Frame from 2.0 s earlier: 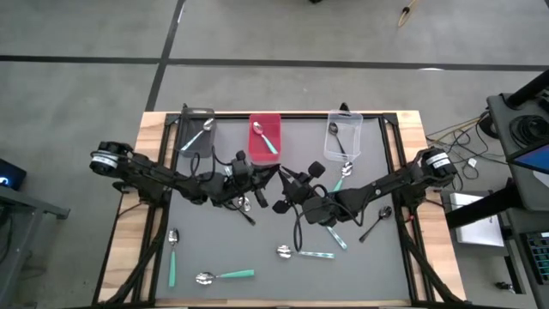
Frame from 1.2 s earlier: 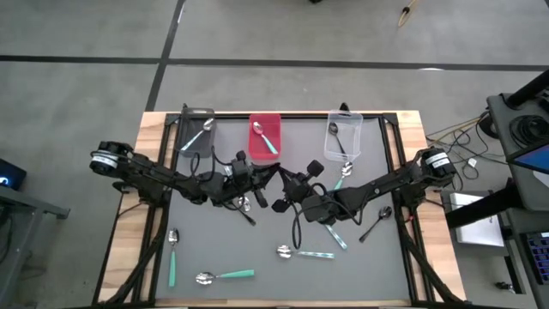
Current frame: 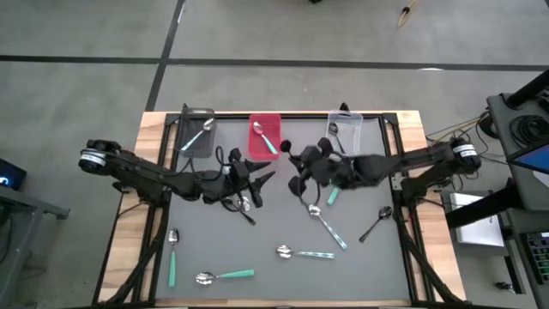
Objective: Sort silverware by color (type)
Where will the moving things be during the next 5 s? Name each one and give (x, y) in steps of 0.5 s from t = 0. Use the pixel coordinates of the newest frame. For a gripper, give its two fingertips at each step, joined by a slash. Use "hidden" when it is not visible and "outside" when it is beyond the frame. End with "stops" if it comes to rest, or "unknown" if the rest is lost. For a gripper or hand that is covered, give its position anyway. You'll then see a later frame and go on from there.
black spoon: (293, 159) (313, 133) (337, 125) (346, 130) (346, 133) (343, 136) (342, 137) stops
robot's left gripper: (271, 163)/(275, 171) (258, 149)/(262, 157) (250, 142)/(255, 150) (248, 140)/(254, 148) (248, 140)/(253, 148) (248, 140)/(253, 148) (248, 140)/(253, 148) (248, 140)/(253, 148) (248, 140)/(253, 148) (248, 140)/(253, 148) (247, 154)/(252, 161)
robot's right gripper: (290, 157)/(290, 157) (311, 131)/(311, 131) (336, 126)/(336, 126) (343, 134)/(343, 134) (343, 136)/(343, 136) (341, 139)/(341, 139) (340, 139)/(340, 139) (339, 138)/(339, 138) (338, 138)/(339, 138) (337, 138)/(340, 137) (331, 131)/(333, 130)

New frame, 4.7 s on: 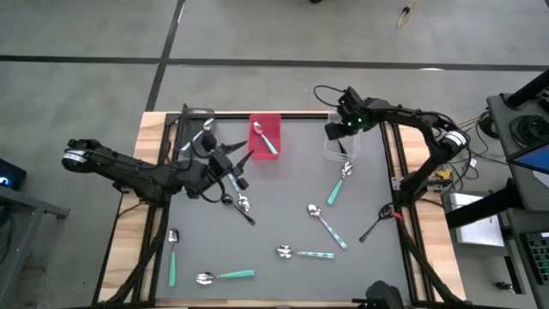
robot's left gripper: (248, 142)/(254, 149) (245, 167)/(249, 174) (246, 195)/(248, 201) (245, 207)/(247, 213) (242, 221)/(244, 227) (224, 224)/(227, 230) (222, 248)/(222, 255) (232, 257)/(232, 265) (235, 250)/(235, 259) (236, 247)/(238, 255) (240, 239)/(241, 247)
robot's right gripper: (335, 134)/(338, 134) (328, 132)/(330, 131) (314, 169)/(315, 167) (311, 214)/(311, 211) (306, 233)/(306, 229) (298, 236)/(298, 233) (294, 238)/(294, 234) (299, 248)/(298, 242) (306, 258)/(304, 249) (305, 250)/(303, 244) (304, 243)/(304, 243)

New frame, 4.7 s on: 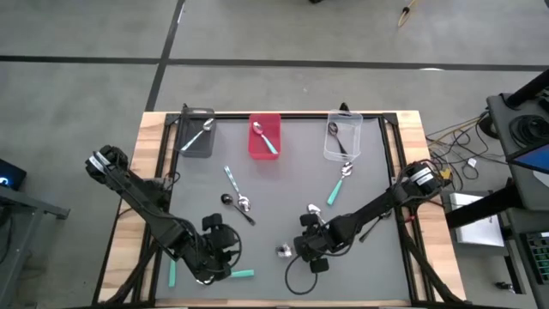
spoon with patterned teal and white handle: (303, 251) (301, 239) (287, 212) (274, 184) (269, 173) (263, 171) (260, 172) (259, 172) (254, 190) stops
robot's left gripper: (238, 243)/(239, 251) (241, 239)/(242, 247) (244, 228)/(244, 237) (244, 190)/(246, 199) (254, 171)/(257, 180) (259, 164)/(262, 171) (260, 162)/(261, 163) (260, 163)/(261, 163) (256, 182)/(256, 183) stops
robot's right gripper: (303, 245)/(303, 243) (300, 238)/(300, 237) (286, 211)/(286, 211) (272, 184)/(272, 183) (269, 173)/(269, 172) (263, 171)/(263, 170) (263, 171)/(263, 171) (260, 177)/(266, 168) (260, 200)/(262, 189) (257, 208)/(258, 197) (256, 202)/(256, 200)

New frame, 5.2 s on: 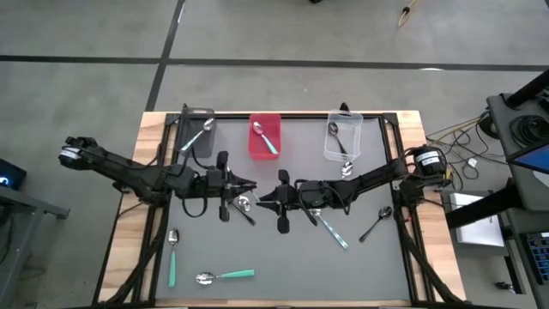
spoon with patterned teal and white handle: (254, 194) (255, 190) (256, 186) (261, 180) (265, 173) (269, 167) (269, 165) (262, 161) (228, 137) (200, 132) (197, 132)
robot's left gripper: (256, 185)/(256, 186) (259, 186)/(259, 186) (257, 178)/(257, 184) (256, 168)/(259, 179) (263, 161)/(268, 170) (267, 161)/(272, 169) (270, 164)/(270, 164) (265, 160)/(265, 160) (229, 130)/(229, 130) (201, 117)/(201, 117) (200, 117)/(200, 117)
robot's right gripper: (256, 201)/(256, 200) (255, 201)/(256, 198) (255, 194)/(256, 193) (263, 176)/(264, 175) (266, 172)/(267, 171) (267, 172)/(267, 171) (267, 172)/(267, 171) (265, 175)/(271, 167) (276, 173)/(282, 163) (283, 164)/(289, 155) (289, 162)/(294, 153)

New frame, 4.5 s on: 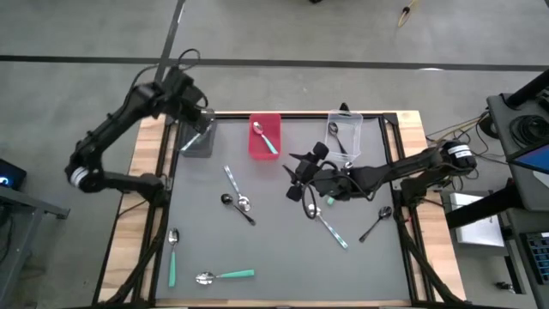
robot's left gripper: (201, 117)/(201, 117) (200, 117)/(200, 117) (200, 123)/(200, 123) (201, 126)/(201, 126) (197, 128)/(199, 129) (225, 146)/(227, 149) (235, 161)/(236, 164) (236, 161)/(238, 165) (239, 160)/(241, 163) (239, 160)/(241, 163) (237, 155)/(239, 159)
robot's right gripper: (283, 164)/(289, 155) (289, 162)/(294, 153) (289, 165)/(295, 156) (290, 165)/(296, 156) (291, 164)/(296, 155) (294, 184)/(298, 176) (306, 204)/(311, 198) (337, 212)/(341, 207) (358, 217)/(362, 212) (372, 212)/(378, 209) (372, 220)/(377, 218)

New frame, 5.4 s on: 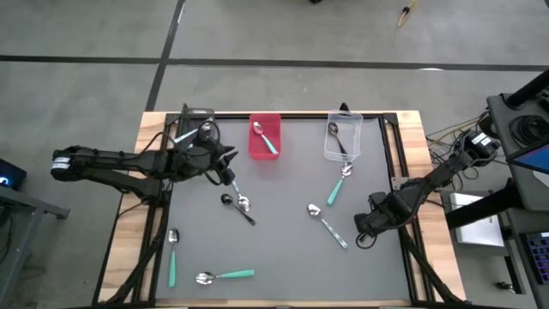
black spoon: (376, 223) (374, 224) (372, 223) (368, 219) (357, 212) (336, 193) (324, 167) (330, 145) (343, 131) stops
robot's right gripper: (374, 227)/(380, 226) (373, 226)/(378, 224) (369, 225)/(375, 224) (370, 224)/(370, 224) (355, 214)/(355, 214) (336, 198)/(336, 198) (317, 171)/(317, 171) (326, 138)/(326, 138) (341, 128)/(341, 128) (346, 135)/(346, 135) (344, 138)/(344, 138)

